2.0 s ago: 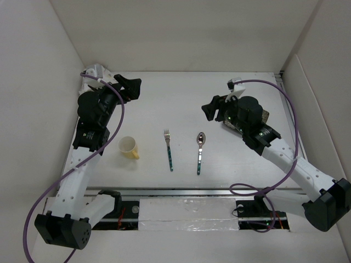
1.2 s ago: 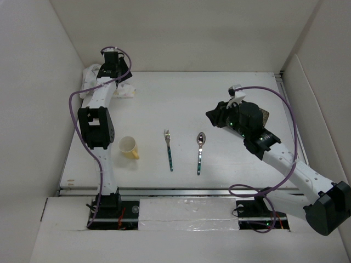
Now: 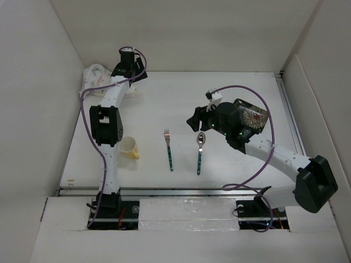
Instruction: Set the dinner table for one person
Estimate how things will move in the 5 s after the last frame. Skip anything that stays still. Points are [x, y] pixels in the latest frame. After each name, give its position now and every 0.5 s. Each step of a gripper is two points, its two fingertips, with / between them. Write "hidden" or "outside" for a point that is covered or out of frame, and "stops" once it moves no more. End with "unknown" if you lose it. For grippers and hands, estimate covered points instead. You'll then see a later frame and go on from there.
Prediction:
animal-print cloth placemat: [103, 84] [103, 84] [110, 83] [154, 80] [167, 83] [150, 77] [158, 103] [158, 104] [158, 104] [158, 104] [158, 97]
robot's left gripper: [133, 80]/[144, 76] [126, 96]/[136, 94] [134, 93]/[135, 93] [158, 52]/[160, 51] [138, 36]/[139, 35] [184, 36]/[186, 37] [194, 96]/[206, 97] [144, 70]/[154, 67] [104, 112]/[118, 104] [110, 115]/[120, 108] [120, 107]/[121, 106]
robot's right gripper: [187, 121]/[196, 117] [186, 121]/[196, 117] [187, 120]/[196, 116] [190, 118]/[200, 115] [194, 113]/[206, 110] [195, 114]/[205, 111] [195, 115]/[203, 114] [202, 109]/[212, 111] [204, 95]/[216, 97] [202, 91]/[212, 94] [202, 94]/[202, 94]

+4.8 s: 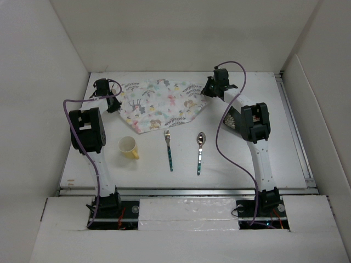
animal-print cloth placemat: [158, 104] [159, 84] [160, 81] [166, 95] [169, 99] [169, 99] [168, 98] [163, 98] [159, 100] [159, 100] [162, 101]
robot's left gripper: [118, 109]/[119, 108] [115, 84]/[116, 83] [96, 53]/[97, 52] [120, 87]/[126, 84] [119, 89]/[120, 88] [127, 110]/[136, 105] [135, 106]/[136, 105] [120, 96]/[121, 96] [124, 97]/[125, 96] stops
robot's right gripper: [202, 93]/[202, 93] [207, 76]/[207, 76] [217, 67]/[217, 67] [212, 89]/[212, 89] [218, 86]/[221, 87] [209, 108]/[217, 110] [209, 112]/[217, 114] [210, 112]/[218, 114] [198, 117]/[206, 118] [196, 113]/[201, 114] [200, 113]/[200, 113]

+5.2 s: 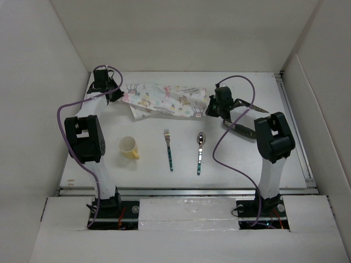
animal-print cloth placemat: [164, 101] [162, 103] [161, 104] [161, 104] [161, 104] [162, 104] [165, 103] [169, 102] [172, 71] [174, 83] [176, 98]
robot's left gripper: [123, 95]/[124, 94] [128, 82]/[142, 80] [105, 115]/[110, 111] [109, 125]/[116, 120] [110, 125]/[113, 123] [110, 118]/[112, 117] [90, 57]/[91, 56] [93, 48]/[94, 47] [104, 42]/[105, 41] [117, 93]/[118, 92] [121, 113]/[122, 112]
robot's right gripper: [207, 112]/[207, 112] [213, 106]/[213, 106] [212, 108]/[212, 108] [211, 108]/[211, 108] [211, 109]/[211, 109] [211, 108]/[211, 108] [224, 81]/[224, 81] [244, 59]/[244, 59] [238, 43]/[238, 43] [228, 96]/[228, 96] [227, 113]/[227, 113]

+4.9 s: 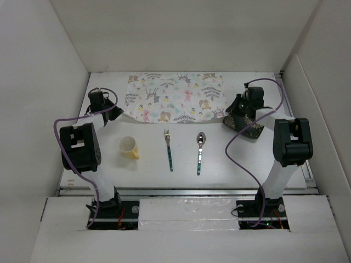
black floral square plate: [246, 118] [246, 118] [246, 118] [246, 118] [246, 118] [246, 118] [246, 118] [246, 118] [250, 118] [229, 102] [193, 92]
robot's left gripper: [122, 111]/[122, 110] [120, 117]/[121, 116] [122, 119]/[123, 118] [117, 109]/[122, 104] [139, 100]/[141, 99] [142, 111]/[145, 111] [142, 111]/[145, 111] [143, 112]/[146, 112] [143, 112]/[146, 112] [141, 112]/[144, 112] [134, 112]/[140, 110]
robot's right gripper: [227, 110]/[227, 110] [231, 116]/[231, 116] [231, 117]/[231, 117] [238, 108]/[243, 110] [263, 128]/[269, 134] [259, 133]/[263, 139] [260, 132]/[261, 135] [258, 130]/[260, 134] [257, 130]/[257, 130] [272, 109]/[272, 109] [199, 105]/[199, 105]

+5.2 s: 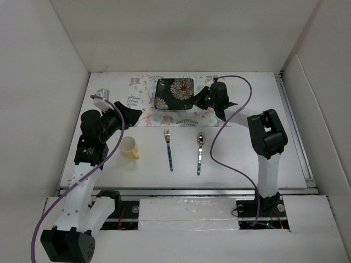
yellow mug: [129, 147] [129, 147] [129, 147] [129, 147] [129, 147] [131, 147] [143, 137] [202, 75] [215, 72] [216, 80] [216, 80]
robot's left gripper: [134, 112]/[140, 110] [137, 113]/[142, 112] [137, 113]/[143, 112] [139, 112]/[140, 112] [127, 107]/[131, 106] [114, 98]/[119, 96] [112, 98]/[116, 96] [131, 104]/[138, 103] [136, 105]/[143, 105] stops
robot's right gripper: [189, 100]/[189, 100] [186, 102]/[186, 102] [186, 100]/[188, 102] [193, 96]/[199, 99] [153, 127]/[160, 123] [133, 138]/[141, 132] [140, 139]/[141, 138] [212, 71]/[213, 71] [222, 74]/[222, 74] [224, 80]/[224, 80] [221, 76]/[226, 77]

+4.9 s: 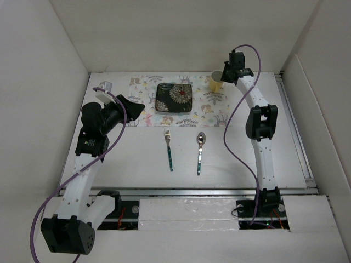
fork with green handle: [169, 150] [169, 150] [169, 150] [169, 150] [168, 150] [167, 150] [148, 105] [141, 102] [145, 95] [145, 98] [145, 99]
robot's left gripper: [137, 106]/[143, 105] [139, 107]/[143, 106] [152, 112]/[154, 111] [163, 151]/[171, 151] [165, 153]/[174, 152] [168, 152]/[171, 152] [146, 105]/[149, 104] [141, 106]/[144, 106] [145, 99]/[147, 99] [144, 102]/[146, 102] [143, 103]/[146, 103]
robot's right gripper: [223, 79]/[225, 79] [222, 69]/[229, 71] [220, 99]/[222, 99] [227, 119]/[233, 119] [225, 125]/[230, 125] [224, 126]/[229, 126] [224, 126]/[230, 126] [224, 126]/[230, 126] [222, 127]/[228, 127] stops

